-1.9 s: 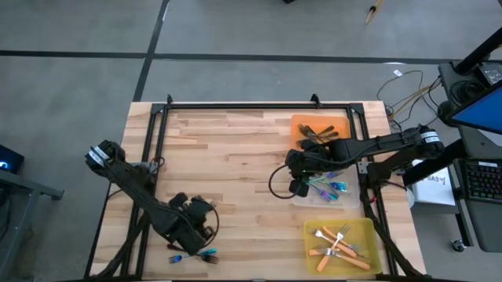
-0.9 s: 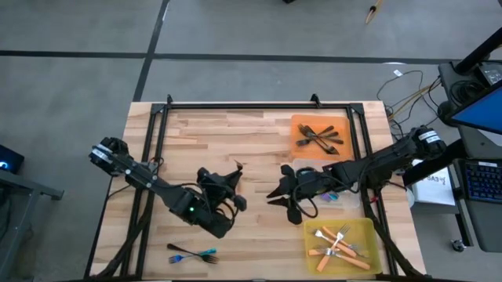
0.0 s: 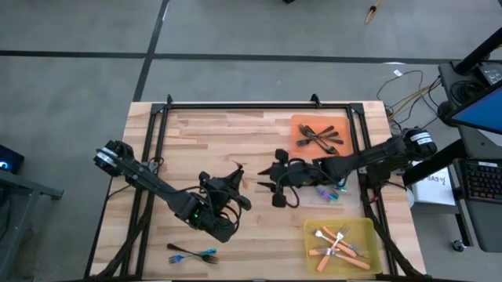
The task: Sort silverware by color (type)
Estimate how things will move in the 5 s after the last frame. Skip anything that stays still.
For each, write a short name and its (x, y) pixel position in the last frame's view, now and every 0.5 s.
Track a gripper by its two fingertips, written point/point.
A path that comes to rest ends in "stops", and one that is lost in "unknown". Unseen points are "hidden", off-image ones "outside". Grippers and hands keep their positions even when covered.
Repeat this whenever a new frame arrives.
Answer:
wooden-handled silver fork: (242, 174) (241, 169) (244, 170) (248, 170) (251, 171) (283, 173) (314, 201) (331, 235) (338, 253) (342, 261) (344, 262)
robot's left gripper: (242, 169)/(242, 169) (241, 163)/(241, 163) (250, 163)/(250, 163) (253, 164)/(253, 164) (253, 164)/(257, 167) (256, 173)/(263, 180) (250, 185)/(256, 192) (249, 195)/(254, 202) (239, 225)/(243, 233) (198, 251)/(200, 259) (192, 257)/(193, 266)
robot's right gripper: (258, 183)/(258, 176) (251, 178)/(253, 168) (250, 178)/(252, 168) (250, 175)/(251, 170) (250, 173)/(251, 171) (291, 155)/(292, 153) (322, 211)/(323, 209) (350, 240)/(351, 238) (348, 256)/(349, 250) (346, 261)/(347, 251) (336, 254)/(337, 245)

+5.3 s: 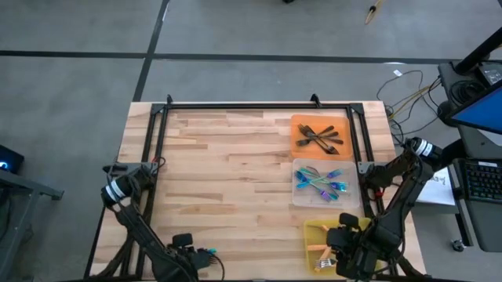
black fork: (193, 254) hidden hidden hidden hidden hidden hidden hidden hidden (214, 229) (239, 217)
iridescent blue fork: (193, 255) hidden hidden hidden hidden hidden hidden hidden hidden (202, 242) (202, 242)
robot's left gripper: (192, 258)/(193, 266) (200, 252)/(201, 259) (202, 260)/(203, 266) (203, 260)/(204, 267) (211, 249)/(212, 256) (211, 242)/(211, 248) (198, 231)/(198, 238) (205, 236)/(204, 242) (208, 235)/(208, 235) (205, 232)/(205, 232) (230, 212)/(230, 212)
robot's right gripper: (333, 252)/(334, 243) (329, 249)/(330, 240) (327, 247)/(327, 238) (327, 247)/(327, 238) (327, 247)/(327, 238) (327, 247)/(327, 238) (326, 246)/(326, 237) (325, 246)/(325, 236) (325, 245)/(325, 236) (325, 245)/(325, 236) (305, 228)/(308, 219)

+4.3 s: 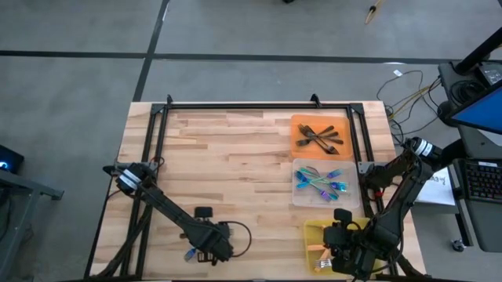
black fork: (204, 234) (229, 222) (255, 209) (276, 216) (281, 217) (280, 216) (283, 210) (299, 184) (321, 145) (324, 136) (325, 137)
robot's left gripper: (206, 234)/(206, 234) (213, 225)/(213, 225) (254, 202)/(254, 202) (274, 216)/(274, 216) (279, 220)/(279, 220) (277, 218)/(277, 218) (276, 213)/(278, 216) (272, 212)/(278, 219) (270, 210)/(276, 218) (266, 211)/(272, 218) (256, 213)/(262, 220)
robot's right gripper: (325, 245)/(325, 236) (318, 241)/(319, 231) (298, 217)/(303, 208) (282, 223)/(286, 213) (278, 218)/(282, 209) (280, 212)/(280, 212) (281, 210)/(281, 210) (298, 179)/(298, 178) (325, 130)/(325, 130) (322, 122)/(322, 122) (319, 125)/(320, 124)

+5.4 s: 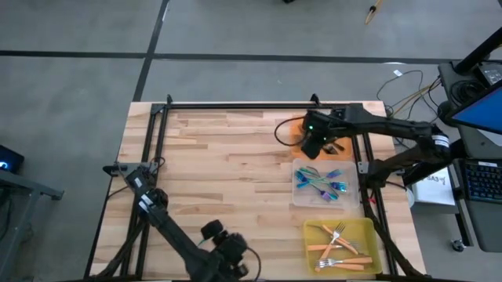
iridescent blue fork: (202, 242) (202, 242) (202, 242) (202, 242) (200, 241) (214, 238) (238, 234) (254, 231) (259, 230) (263, 228) (264, 227)
robot's left gripper: (236, 234)/(240, 241) (204, 256)/(210, 263) (191, 245)/(196, 251) (192, 245)/(197, 250) (192, 247)/(193, 248) (198, 247)/(198, 247) (239, 243)/(239, 243) (257, 236)/(257, 236) (263, 231)/(263, 231) (263, 233)/(263, 233) (266, 234)/(266, 234)
robot's right gripper: (314, 138)/(317, 135) (296, 183)/(296, 179) (297, 204)/(297, 200) (295, 203)/(295, 199) (295, 201)/(295, 198) (296, 202)/(296, 198) (294, 229)/(293, 223) (287, 241)/(282, 231) (269, 237)/(266, 225) (265, 229)/(264, 218) (263, 223)/(262, 216)

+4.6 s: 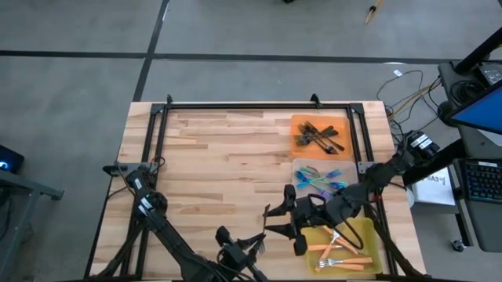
iridescent blue fork: (264, 228) (264, 227) (264, 227) (291, 209) (317, 192) stops
robot's left gripper: (264, 234)/(264, 234) (266, 234)/(266, 234) (267, 229)/(267, 230) (262, 224)/(267, 230) stops
robot's right gripper: (264, 227)/(263, 216) (263, 222)/(262, 218) (263, 223)/(263, 223) (273, 201)/(273, 201) (317, 176)/(317, 176) (322, 183)/(322, 182) (310, 190)/(311, 184) (311, 167)/(313, 162) (303, 163)/(304, 158) (305, 145)/(307, 142) (310, 140)/(313, 138)

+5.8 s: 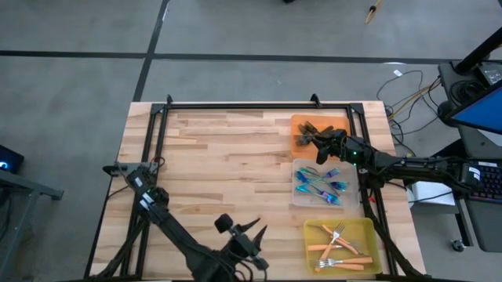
robot's left gripper: (261, 219)/(266, 225) (269, 190)/(273, 196) (272, 163)/(276, 168) (228, 143)/(232, 148) (194, 134)/(198, 137) (188, 136)/(192, 140) (189, 138)/(193, 142) stops

